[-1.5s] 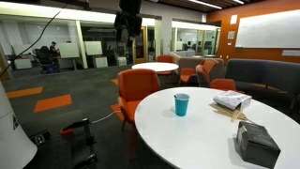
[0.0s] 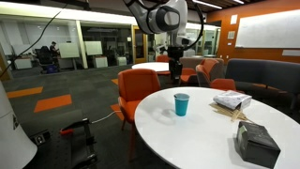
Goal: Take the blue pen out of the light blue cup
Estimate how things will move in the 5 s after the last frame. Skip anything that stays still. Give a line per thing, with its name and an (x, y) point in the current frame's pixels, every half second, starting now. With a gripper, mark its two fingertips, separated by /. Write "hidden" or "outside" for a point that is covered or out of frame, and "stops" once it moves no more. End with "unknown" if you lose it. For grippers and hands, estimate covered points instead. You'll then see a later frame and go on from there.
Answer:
blue pen: (180, 104) (180, 104) (180, 104) (180, 104) (180, 104) (180, 104) (182, 102) (184, 91) (191, 90) (205, 91) (203, 106)
gripper: (176, 83)/(172, 79) (181, 87)/(179, 85) (182, 93)/(180, 91) (180, 96)/(179, 95) (180, 99)/(178, 97) (179, 102)/(177, 100) (180, 99)/(180, 98) (182, 85)/(182, 85) (182, 80)/(182, 80) (200, 87)/(200, 87) (199, 100)/(199, 100)

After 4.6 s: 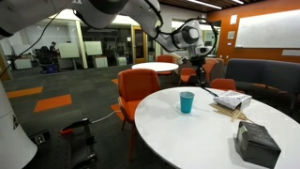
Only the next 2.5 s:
blue pen: (209, 92) (201, 110) (183, 139) (186, 149) (193, 146) (193, 152)
gripper: (203, 87)/(203, 87) (196, 104)/(196, 104) (178, 132)/(178, 132) (179, 142)/(179, 142) (186, 131)/(186, 131) (187, 123)/(189, 119)

